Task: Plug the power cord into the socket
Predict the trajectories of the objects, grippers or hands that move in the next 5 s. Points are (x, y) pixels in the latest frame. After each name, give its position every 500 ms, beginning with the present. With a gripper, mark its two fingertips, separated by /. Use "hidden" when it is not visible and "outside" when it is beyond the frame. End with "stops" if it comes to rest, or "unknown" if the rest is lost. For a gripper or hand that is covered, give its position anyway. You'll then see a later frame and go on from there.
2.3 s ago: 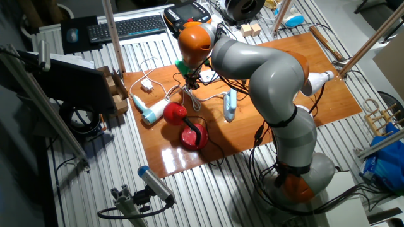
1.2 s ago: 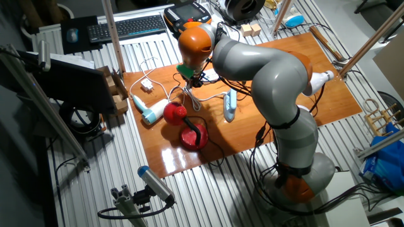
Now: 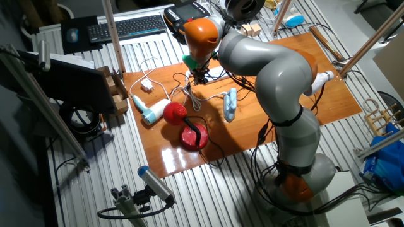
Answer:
white power plug: (196, 83) (196, 83) (195, 80) (194, 77) (193, 76) (190, 76) (189, 76) (190, 76) (193, 75) (197, 74) (201, 73)
gripper: (196, 81)/(198, 83) (196, 81)/(198, 83) (196, 77)/(197, 80) (195, 75)/(197, 77) (193, 75)/(195, 77) (190, 75)/(192, 78) (189, 75)/(191, 77) (191, 73)/(193, 76) (195, 72)/(197, 75) (198, 72)/(200, 74) (201, 72)/(203, 74)

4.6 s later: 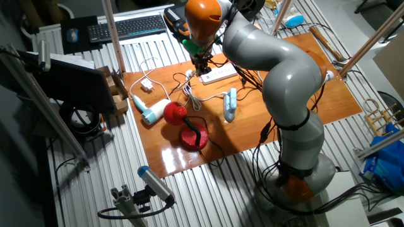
white power plug: (198, 74) (201, 73) (203, 72) (204, 72) (205, 74) (207, 75) (208, 76) (208, 76) (207, 76) (211, 74) (212, 73)
gripper: (199, 72)/(201, 74) (202, 72)/(204, 74) (203, 71)/(205, 73) (204, 70)/(206, 73) (205, 71)/(206, 74) (207, 73)/(208, 76) (208, 75)/(209, 77) (208, 75)/(209, 77) (208, 75)/(209, 77) (212, 72)/(214, 75) (215, 73)/(217, 75)

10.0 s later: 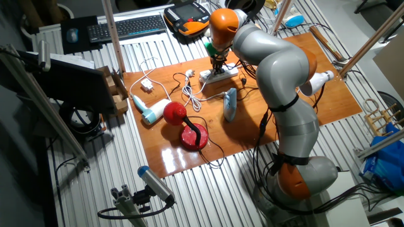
gripper: (214, 72)/(215, 74) (214, 72)/(215, 75) (214, 73)/(215, 75) (213, 72)/(216, 76) (212, 68)/(217, 77) (213, 66)/(218, 76) (214, 63)/(220, 73) (212, 62)/(219, 72) (208, 64)/(215, 74) (204, 68)/(210, 77) (202, 71)/(207, 78)

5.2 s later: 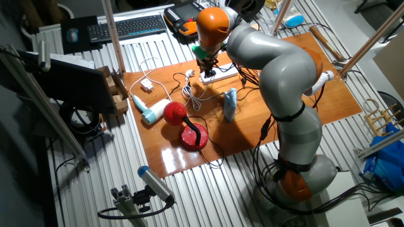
gripper: (202, 73)/(205, 77) (200, 77)/(201, 78) (200, 78)/(201, 79) (198, 79)/(200, 81) (198, 81)/(199, 82) (195, 79)/(201, 84) (192, 77)/(201, 86) stops

